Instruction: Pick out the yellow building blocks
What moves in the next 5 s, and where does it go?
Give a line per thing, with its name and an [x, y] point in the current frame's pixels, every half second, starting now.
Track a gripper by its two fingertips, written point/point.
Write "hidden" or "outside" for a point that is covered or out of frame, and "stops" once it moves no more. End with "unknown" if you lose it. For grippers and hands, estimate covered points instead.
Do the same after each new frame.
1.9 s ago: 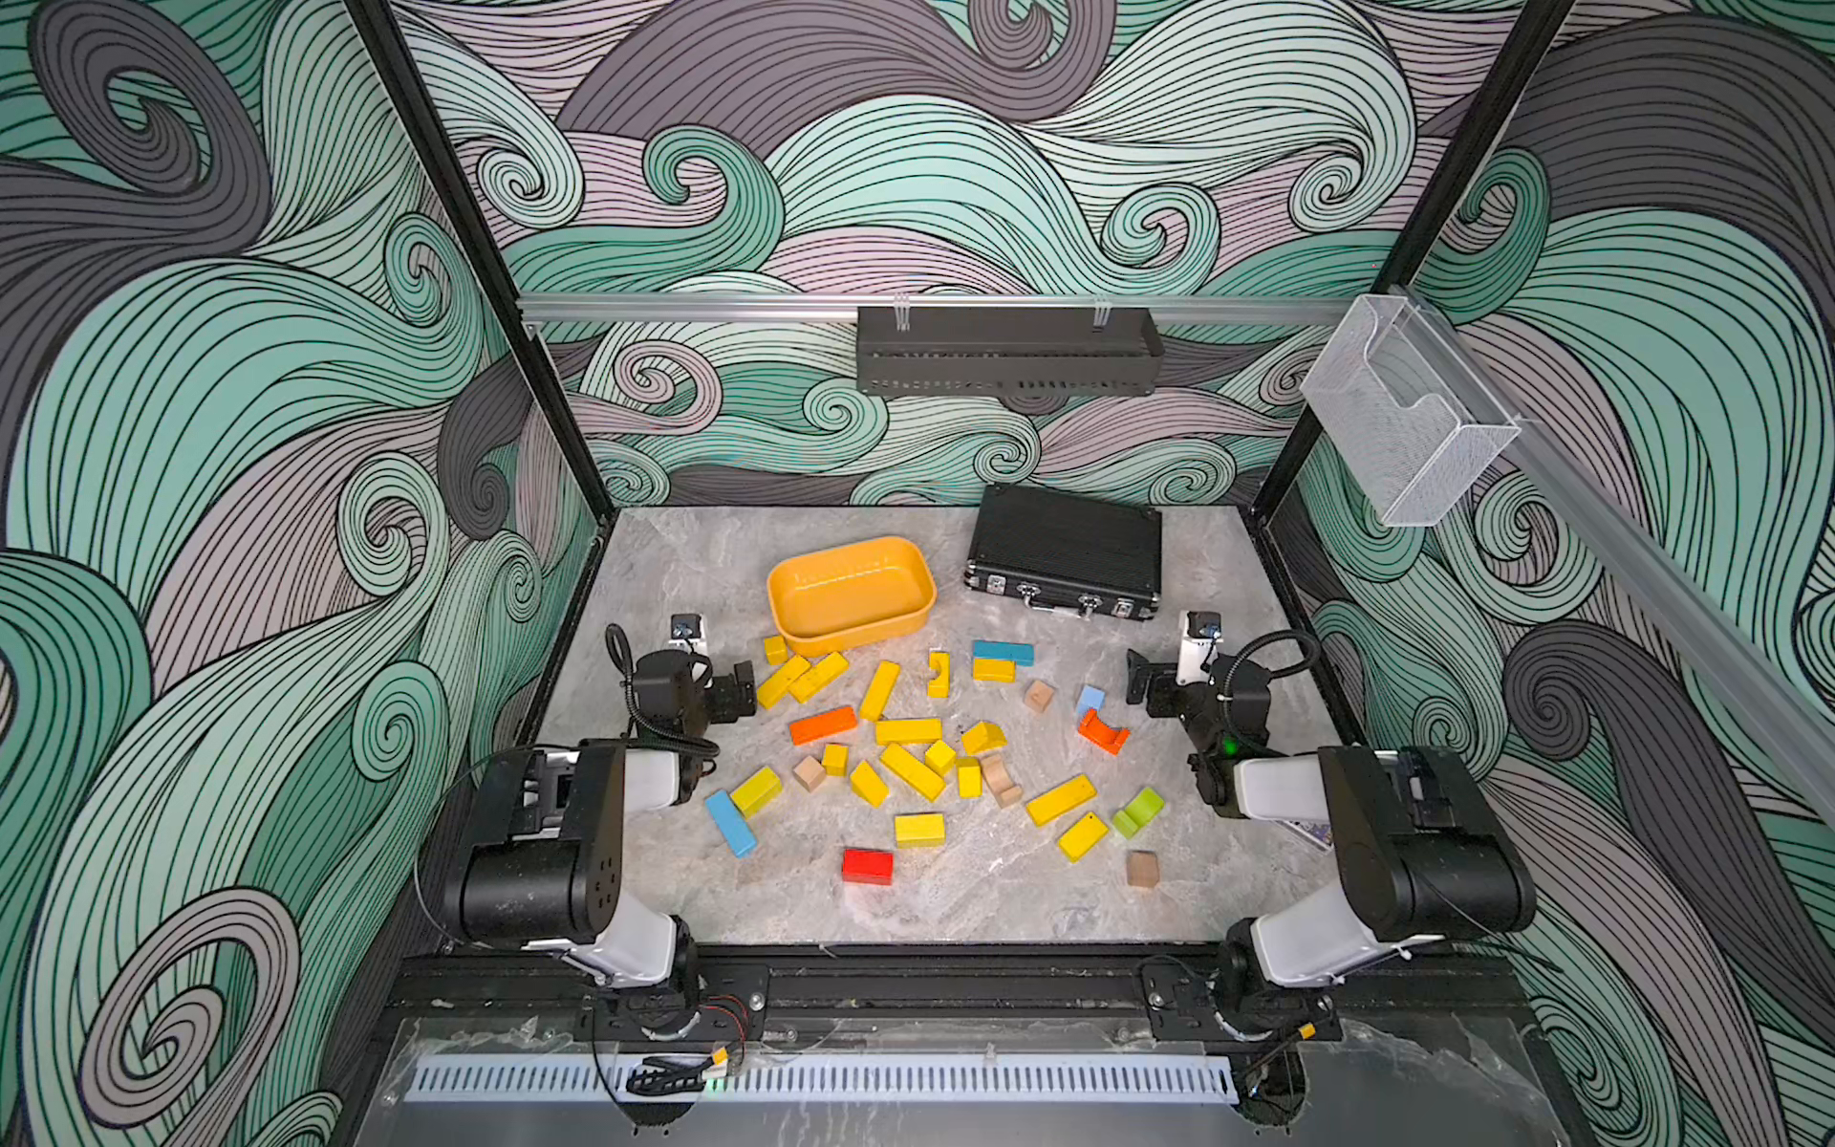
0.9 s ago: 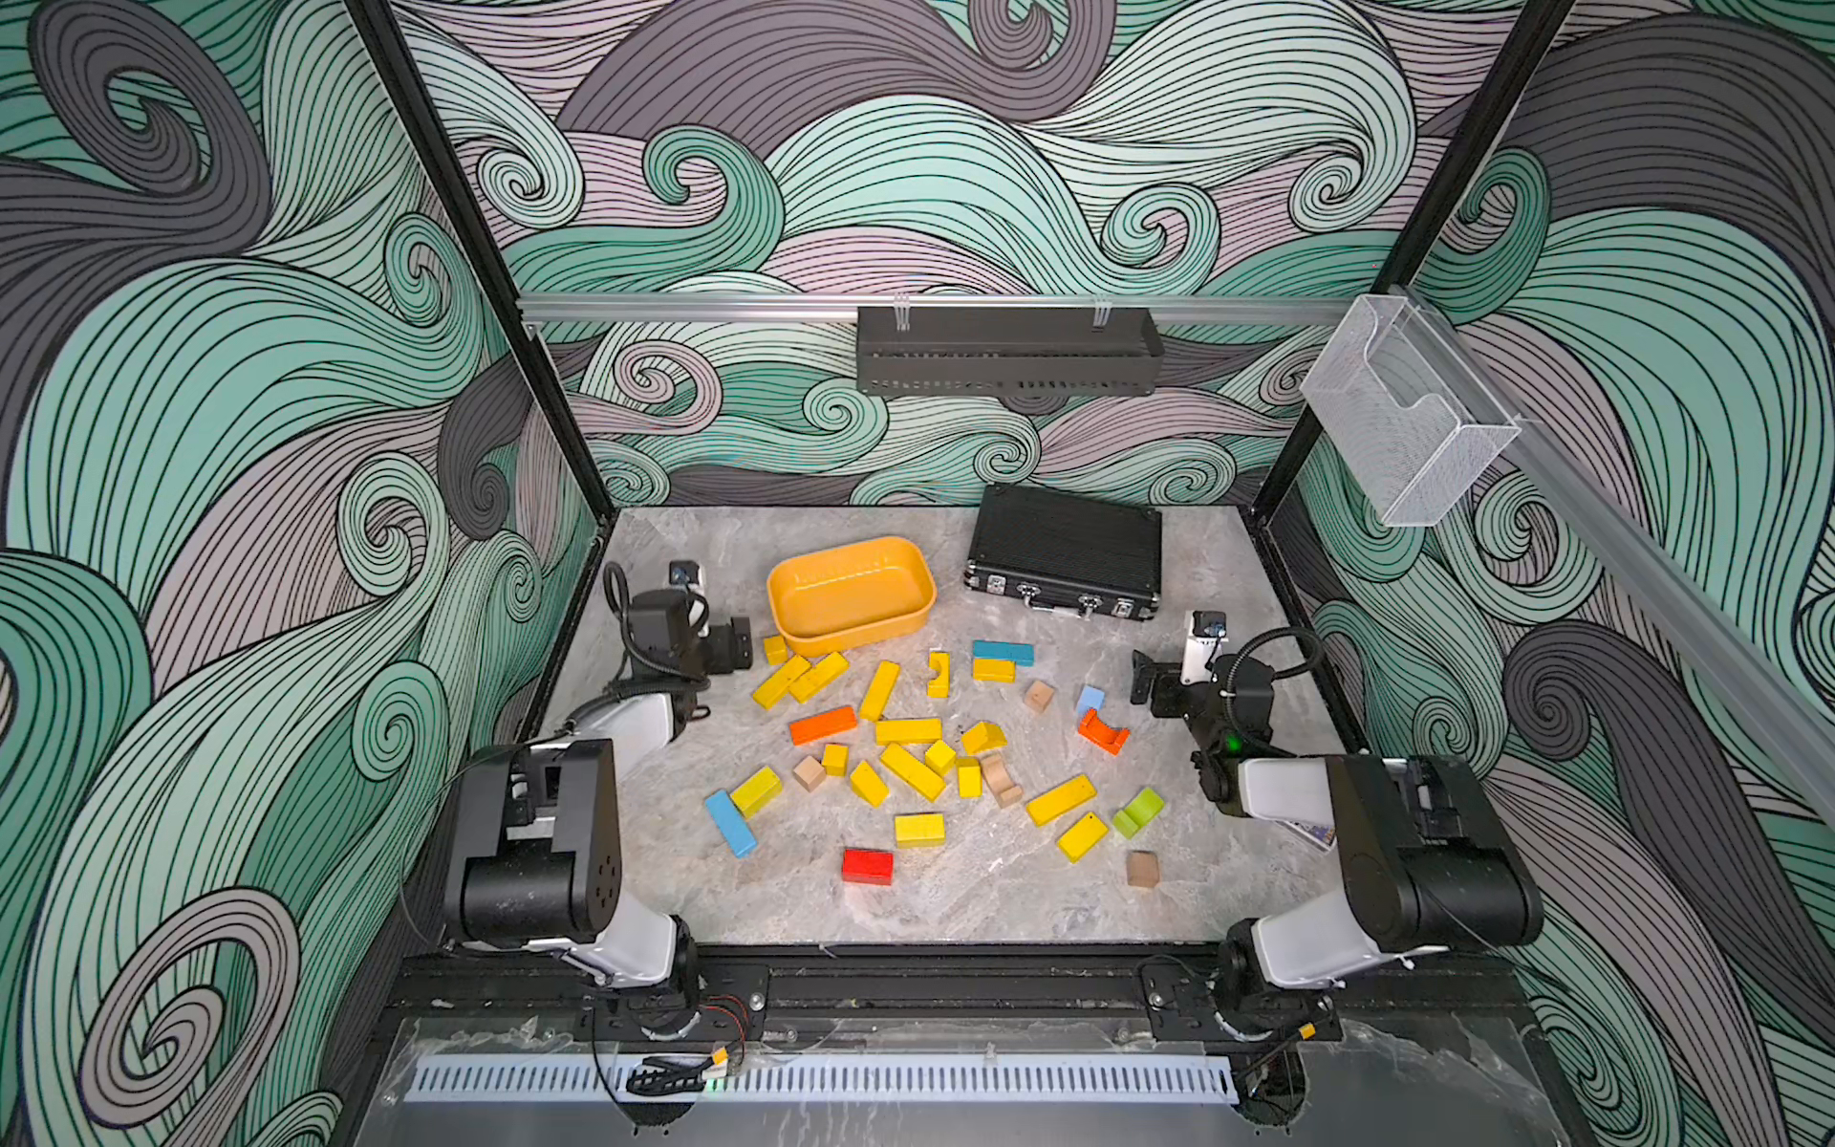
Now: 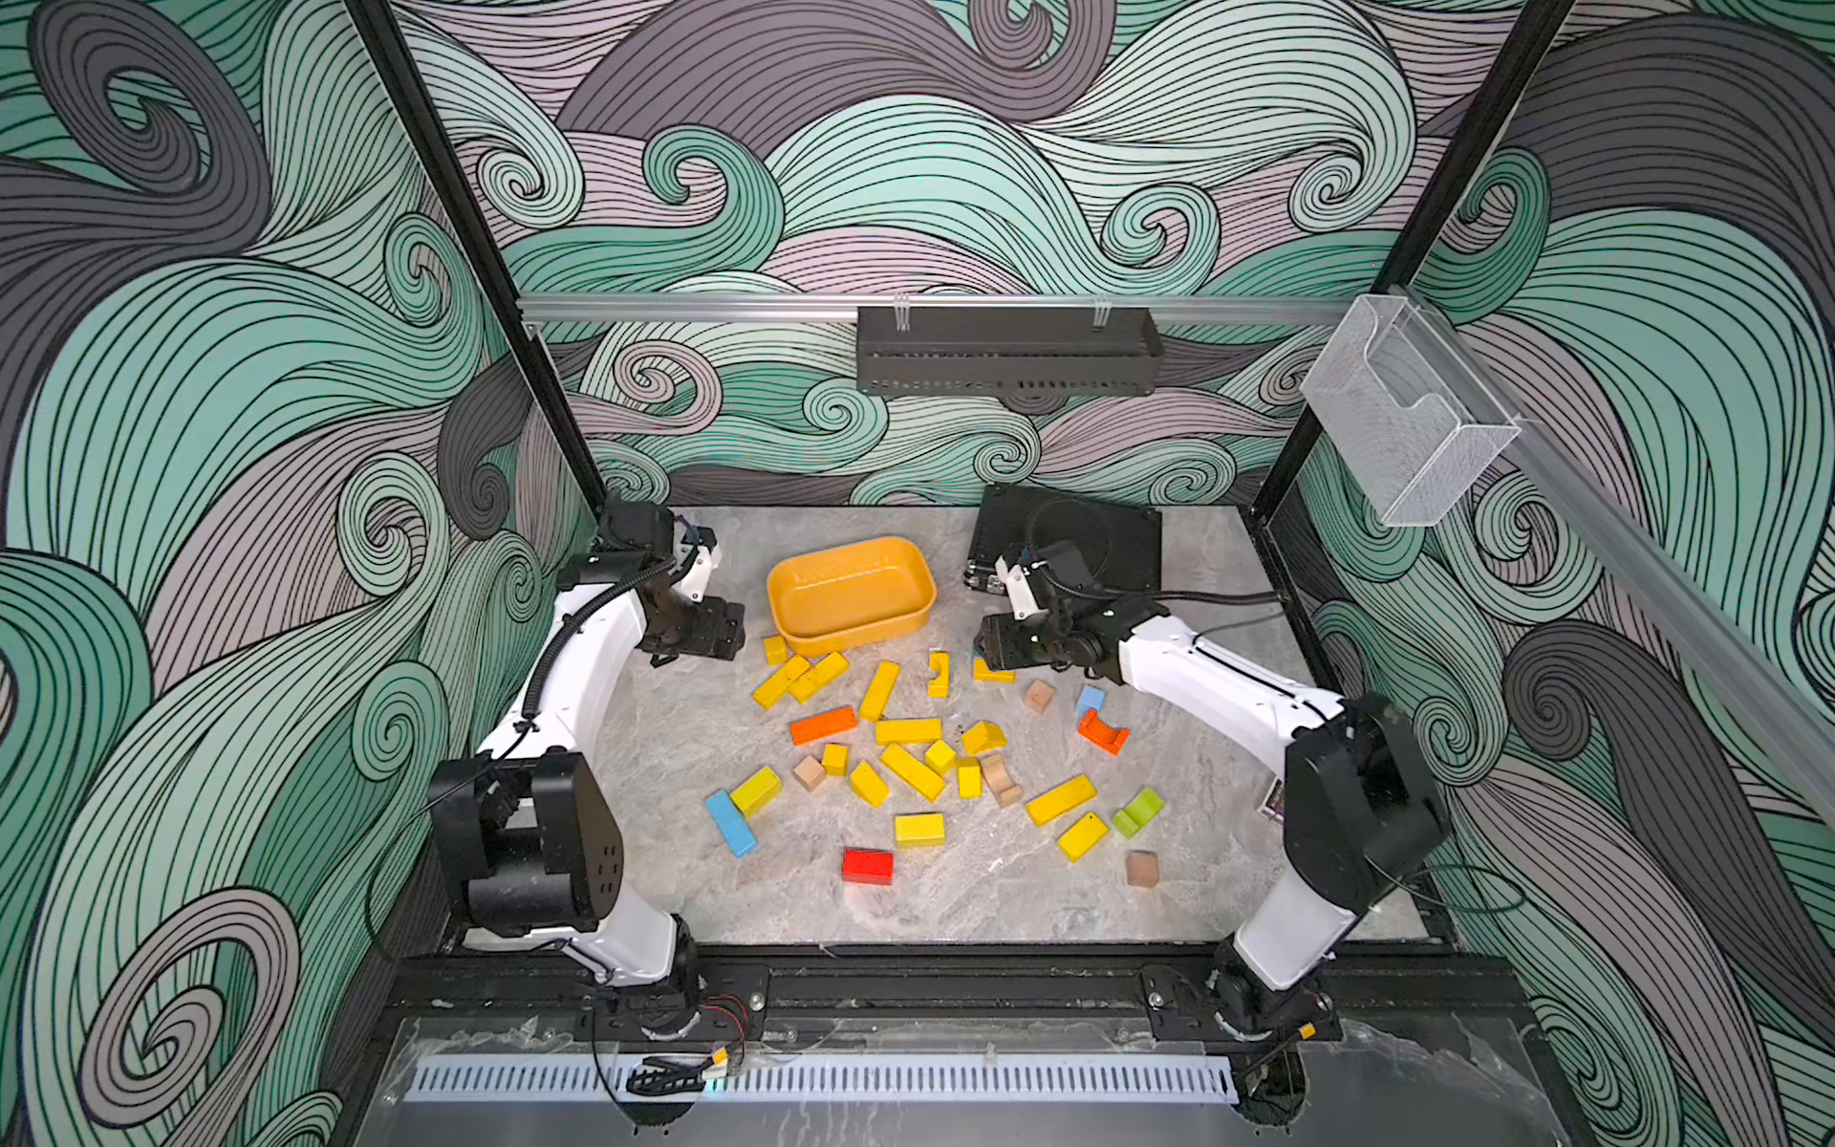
yellow arch block: [938, 674] [938, 674] [938, 674] [941, 674] [948, 670] [915, 602] [886, 594] [873, 599] stops
robot's left gripper: [678, 634]/[740, 641] [671, 654]/[734, 664] [665, 671]/[729, 683] [667, 683]/[728, 697] [667, 682]/[729, 696] [667, 679]/[729, 693] [682, 673]/[740, 688] [691, 677]/[747, 691] [719, 675]/[765, 686] [741, 645]/[782, 658] [753, 639]/[783, 655]
robot's right gripper: [978, 644]/[1013, 640] [925, 680]/[958, 674] [924, 665]/[952, 660] [937, 675]/[954, 671] [945, 672]/[955, 669] [908, 607]/[917, 603] [861, 583]/[869, 580] [867, 597]/[878, 592] [875, 596]/[892, 586] [934, 589]/[954, 579] [957, 634]/[976, 624]

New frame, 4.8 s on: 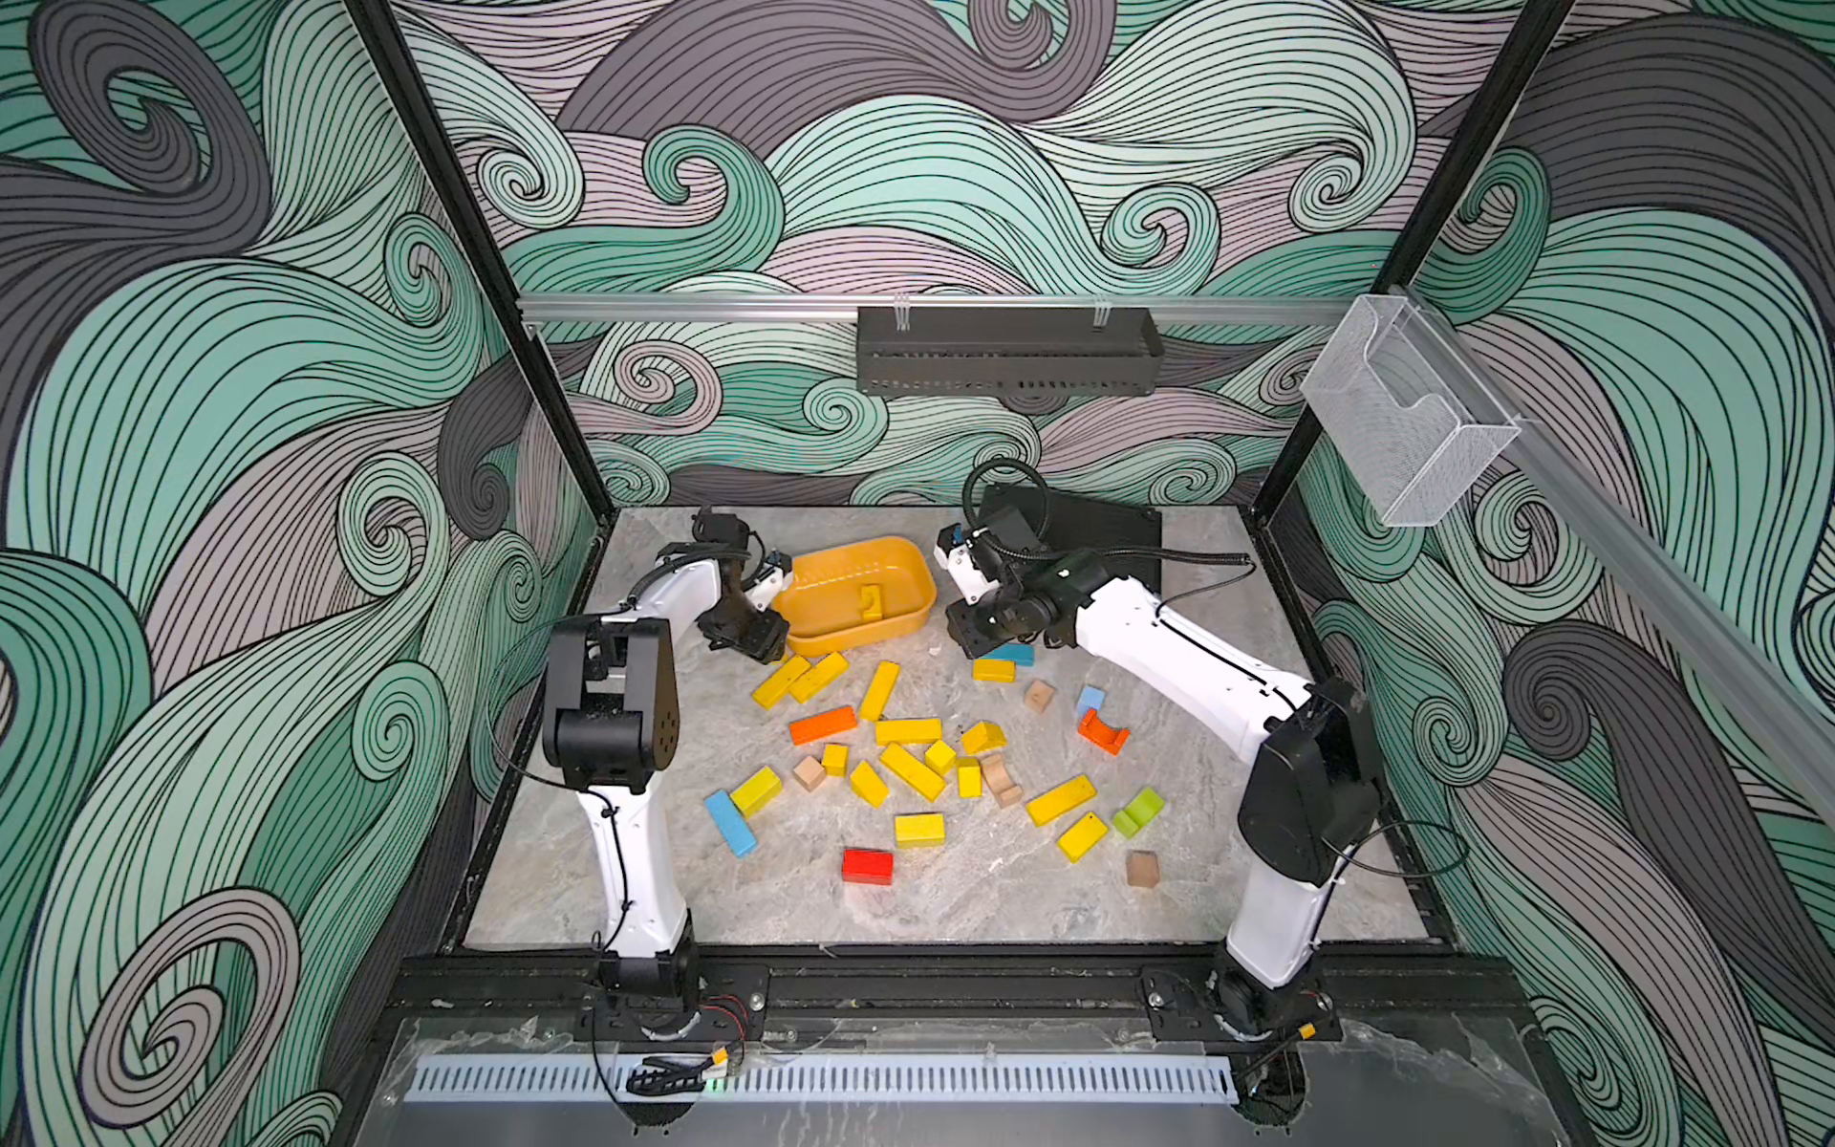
robot's left gripper: [745, 639]/[780, 656] [762, 644]/[787, 659] [765, 649]/[780, 658] [764, 650]/[778, 658] [754, 667]/[768, 676] [766, 560]/[782, 568] [813, 583]/[826, 590] [822, 597]/[835, 606] [819, 591]/[845, 611] [787, 508]/[830, 534] [744, 682]/[786, 709]
robot's right gripper: [952, 632]/[972, 622] [959, 638]/[979, 628] [969, 649]/[988, 639] [974, 658]/[992, 648] [967, 651]/[985, 642] [965, 658]/[982, 649] [993, 696]/[1014, 687] [1011, 736]/[1037, 726] [1031, 766]/[1063, 757] [1048, 805]/[1081, 799] [1010, 772]/[1039, 764]

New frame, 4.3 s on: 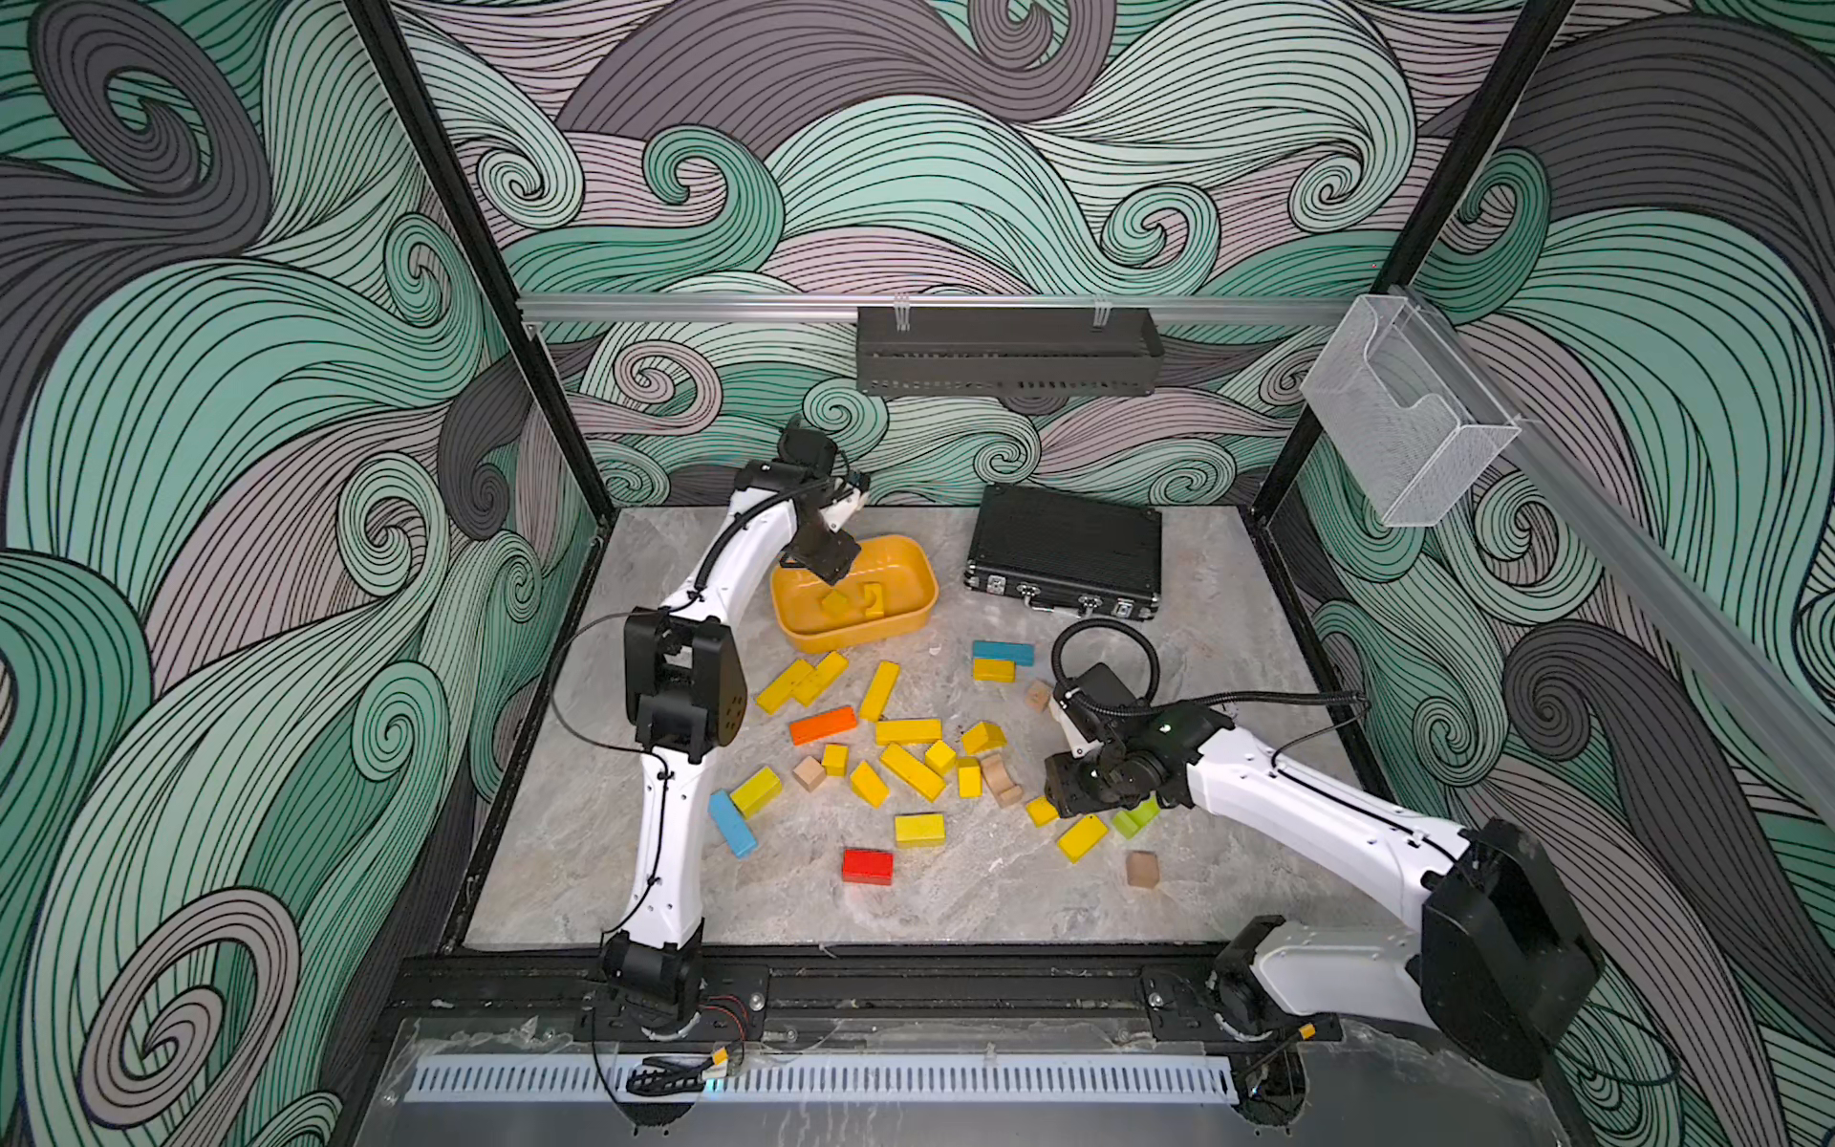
long yellow block: [783, 685] [783, 685] [783, 685] [783, 685] hidden [783, 685] [784, 676] [806, 618] [827, 567] [839, 582] [843, 590]
robot's left gripper: [809, 548]/[845, 572] [751, 620]/[794, 648] [750, 672]/[789, 697] [751, 670]/[780, 691] [763, 689]/[788, 708] [769, 692]/[781, 702] [763, 679]/[776, 690] [784, 565]/[800, 574] [814, 573]/[828, 581] [828, 589]/[840, 600] [808, 574]/[844, 604]
robot's right gripper: [1047, 796]/[1081, 789] [1032, 789]/[1063, 782] [1002, 765]/[1031, 757] [1003, 764]/[1031, 756] [1004, 763]/[1033, 755] [1006, 763]/[1033, 755] [1006, 763]/[1035, 754] [997, 740]/[1026, 730] [992, 748]/[1022, 739] [988, 759]/[1017, 750] [969, 778]/[997, 766]

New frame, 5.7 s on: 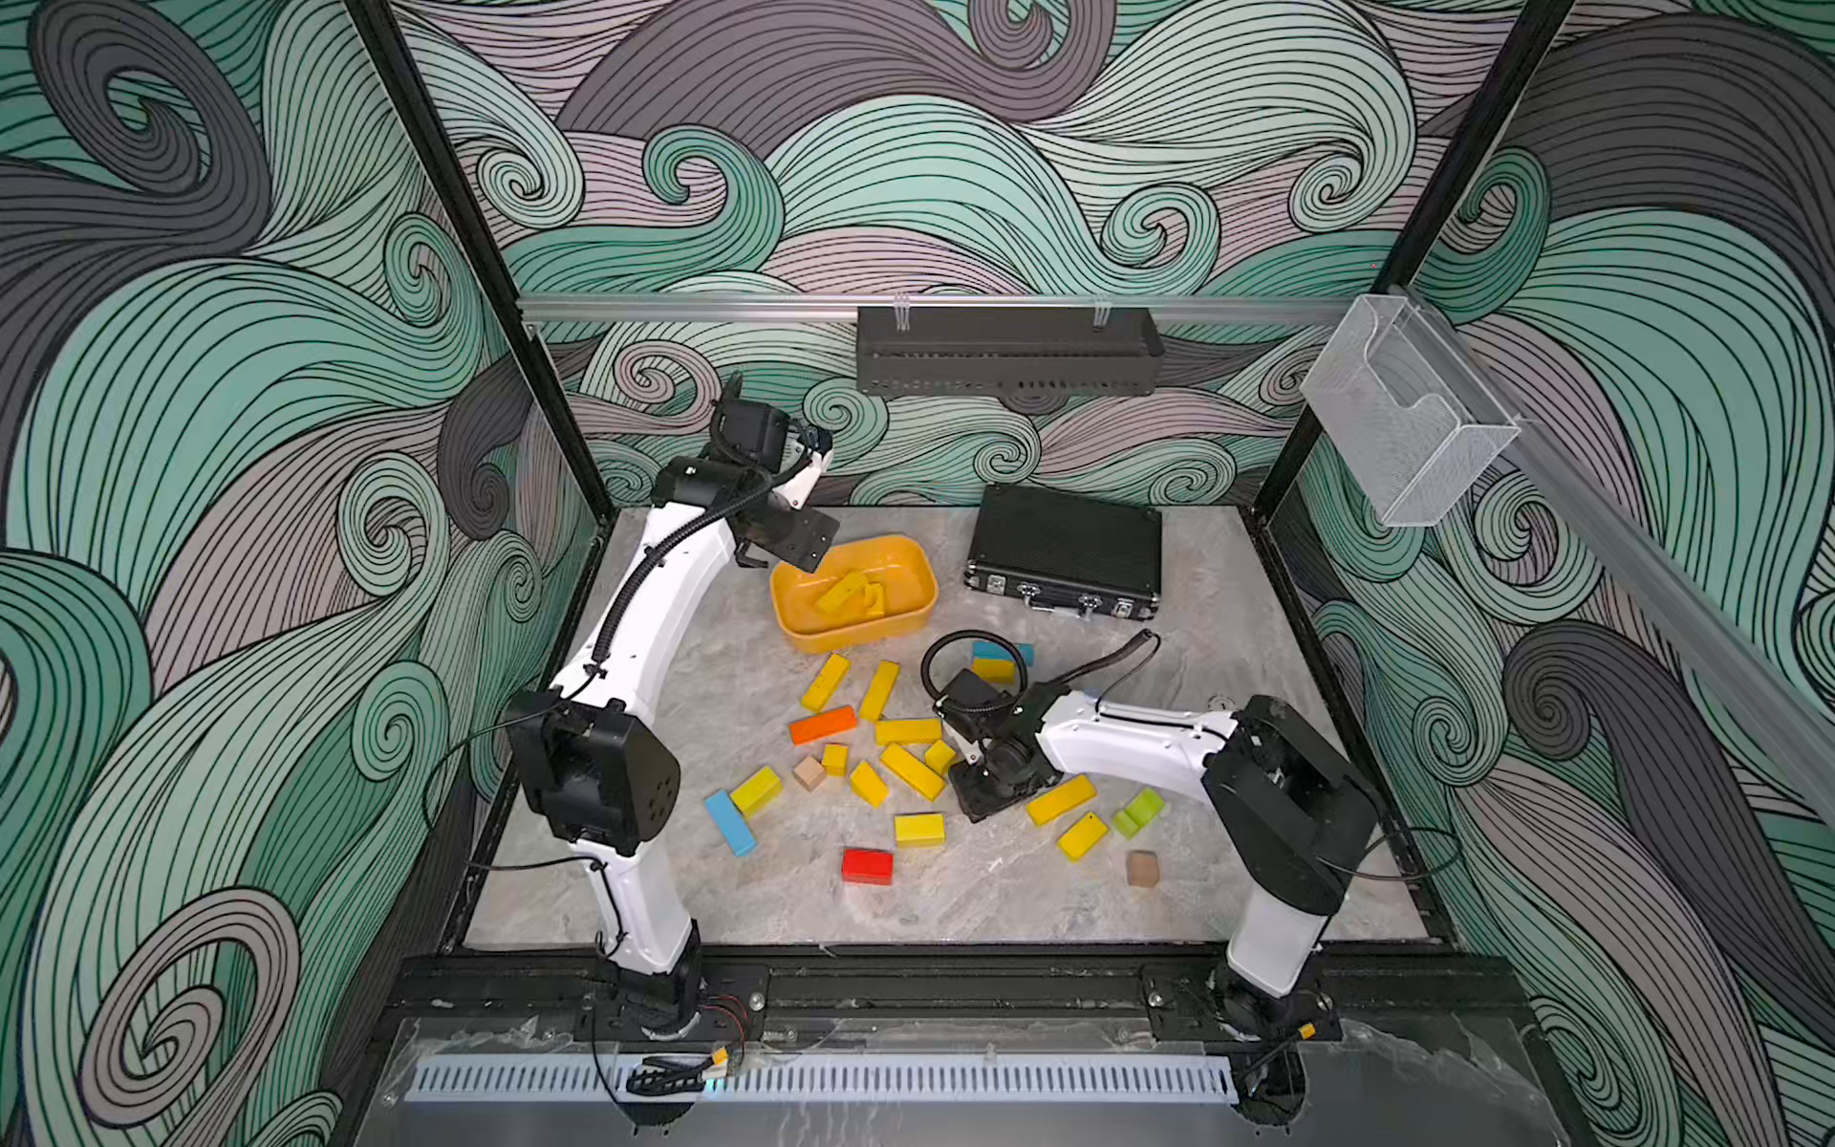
robot's left gripper: [768, 515]/[824, 545] [745, 545]/[805, 573] [738, 571]/[798, 599] [734, 600]/[792, 632] [741, 642]/[791, 682] [752, 684]/[795, 731] [759, 693]/[804, 752] [786, 702]/[822, 763] [852, 705]/[868, 762] [875, 738]/[876, 791] [863, 763]/[859, 805]
robot's right gripper: [965, 808]/[993, 796] [952, 787]/[979, 776] [962, 780]/[980, 772] [973, 777]/[991, 767] [949, 672]/[967, 664] [901, 576]/[917, 572] [892, 589]/[907, 585] [888, 598]/[909, 591] [991, 546]/[1016, 541] [1061, 666]/[1088, 661] [1079, 707]/[1106, 703]

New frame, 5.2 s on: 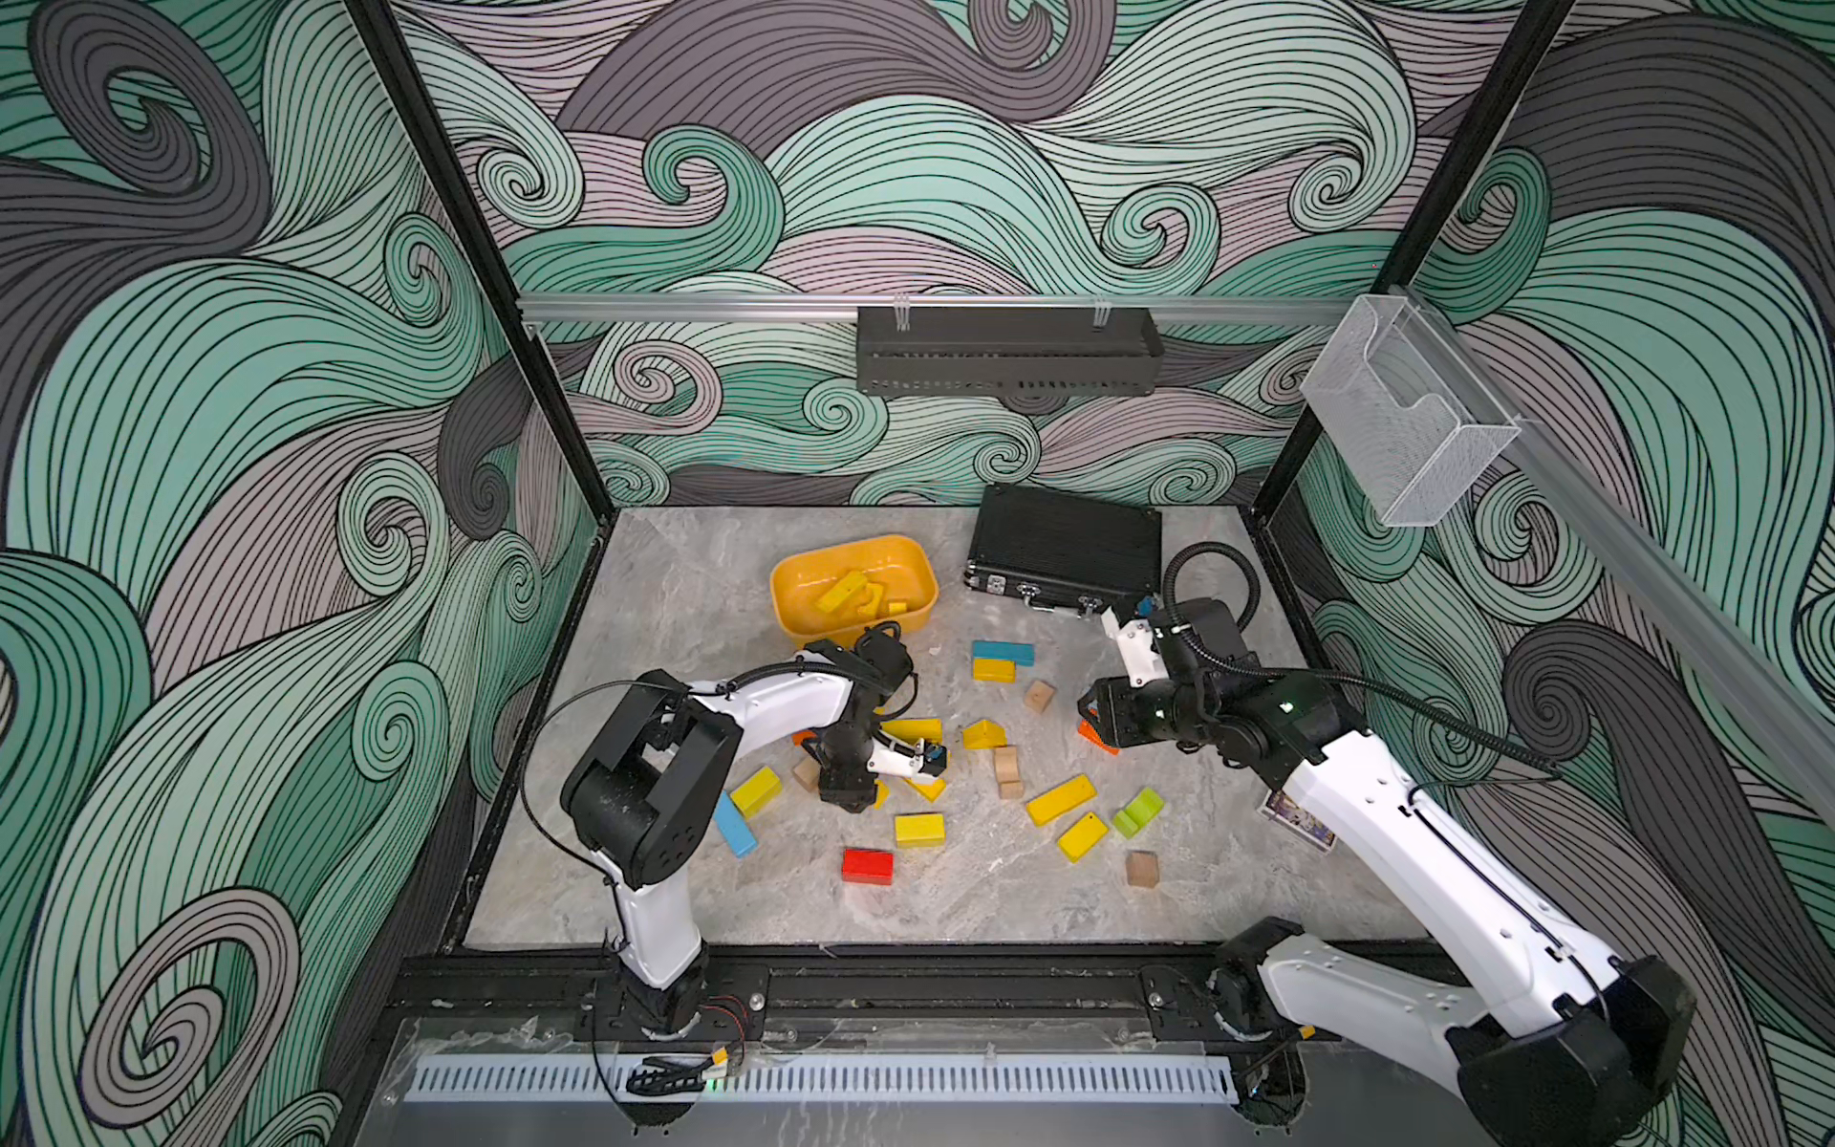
yellow cylinder block: [869, 786] [872, 784] [875, 781] [875, 781] [873, 760] [871, 703] [859, 642] [828, 600] [818, 610] stops
robot's left gripper: [860, 771]/[856, 810] [860, 773]/[857, 795] [857, 776]/[855, 798] [866, 767]/[863, 794] [870, 776]/[868, 796] [868, 769]/[868, 789] [847, 613]/[857, 631] [814, 587]/[827, 599] [798, 592]/[811, 604] [789, 582]/[818, 604] [782, 540]/[822, 566]
robot's right gripper: [1080, 707]/[1107, 704] [1080, 711]/[1107, 708] [1079, 713]/[1106, 709] [1080, 715]/[1107, 711] [1080, 719]/[1107, 715] [1080, 721]/[1107, 717] [1069, 723]/[1096, 719] [1068, 747]/[1095, 743] [1075, 791]/[1103, 788] [1071, 805]/[1101, 802] [1062, 856]/[1098, 854]

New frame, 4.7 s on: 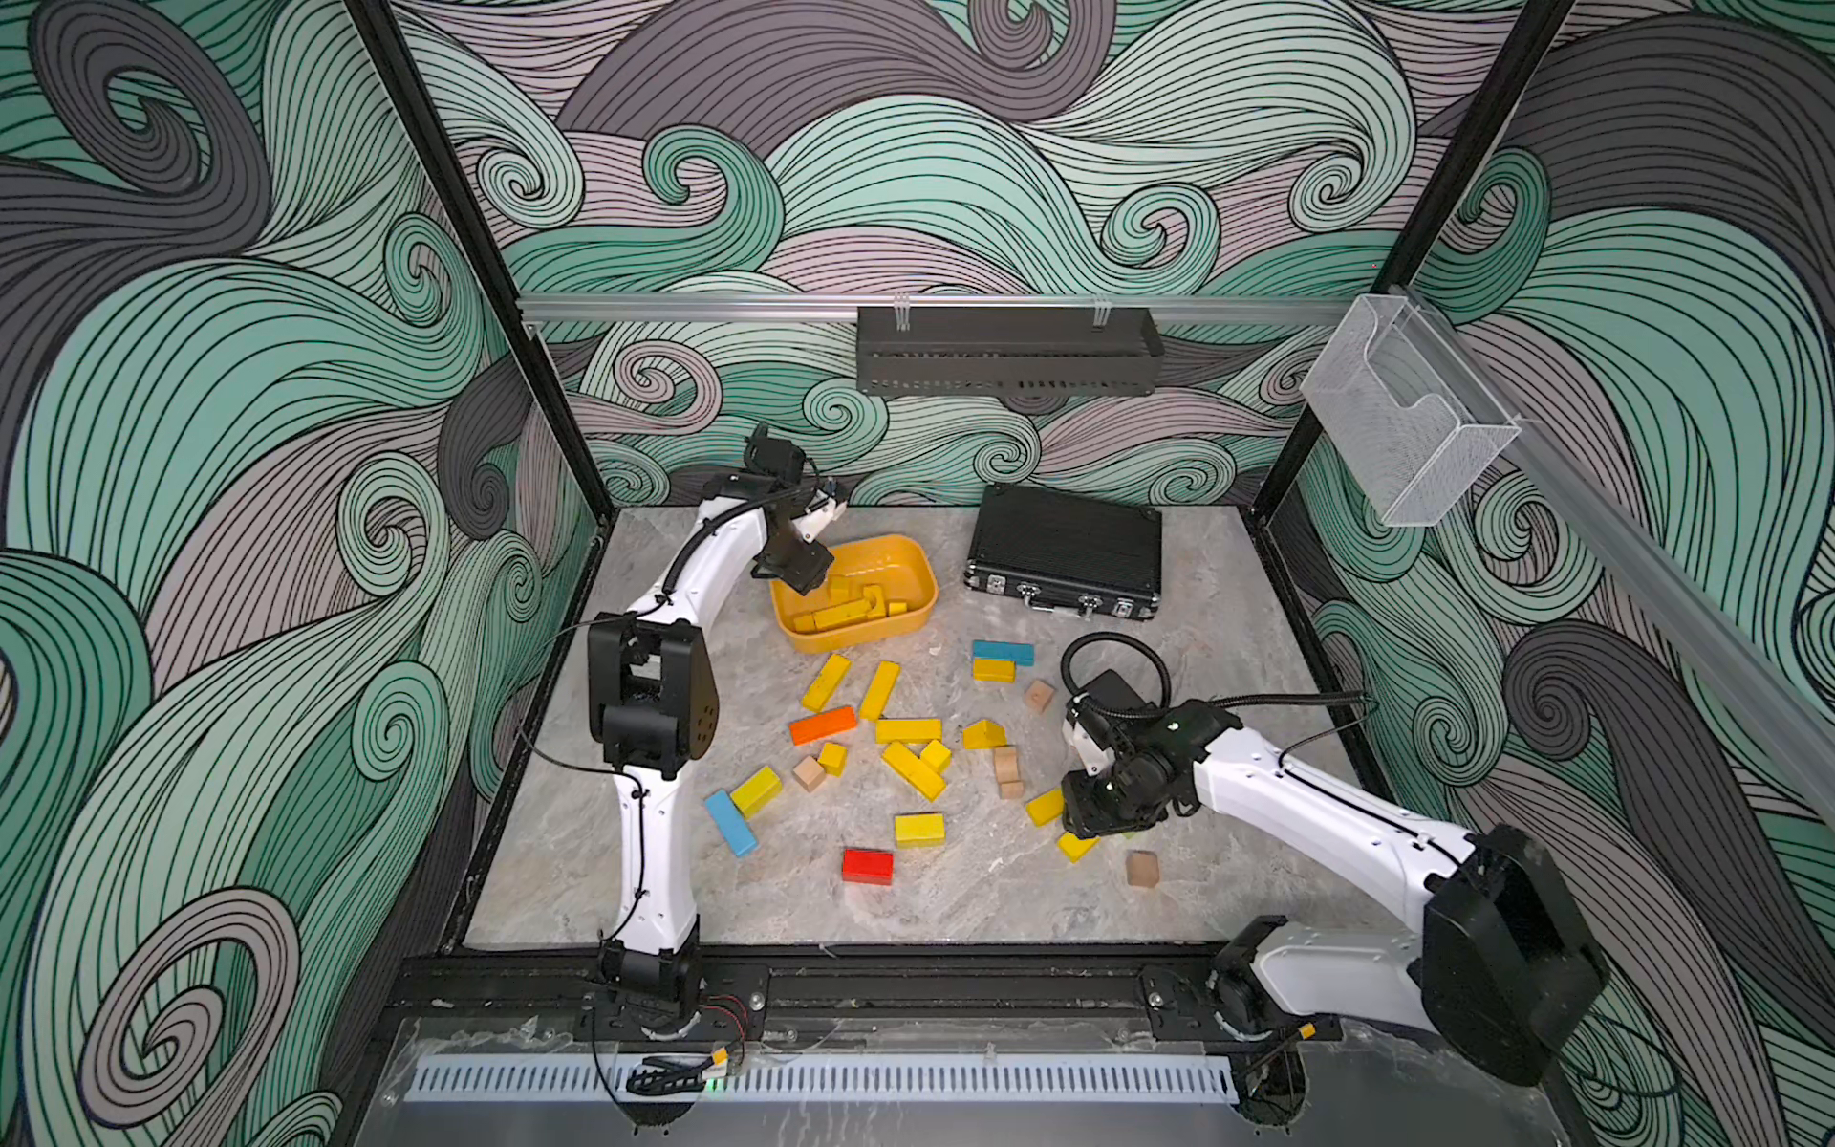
robot's left gripper: [787, 559]/[819, 582] [783, 556]/[823, 581] [773, 575]/[815, 602] [769, 590]/[812, 617] [770, 594]/[812, 620] [772, 602]/[813, 629] [759, 611]/[808, 643] [741, 659]/[789, 695] [740, 705]/[780, 745] [750, 718]/[785, 761] [763, 724]/[793, 768]
robot's right gripper: [1066, 826]/[1098, 821] [1069, 858]/[1107, 860] [1057, 842]/[1097, 849] [1057, 841]/[1099, 847] [1050, 828]/[1086, 829] [1064, 831]/[1087, 831] [1067, 833]/[1089, 831] [1010, 731]/[1030, 727] [927, 625]/[945, 620] [886, 588]/[901, 583] [888, 601]/[904, 596]

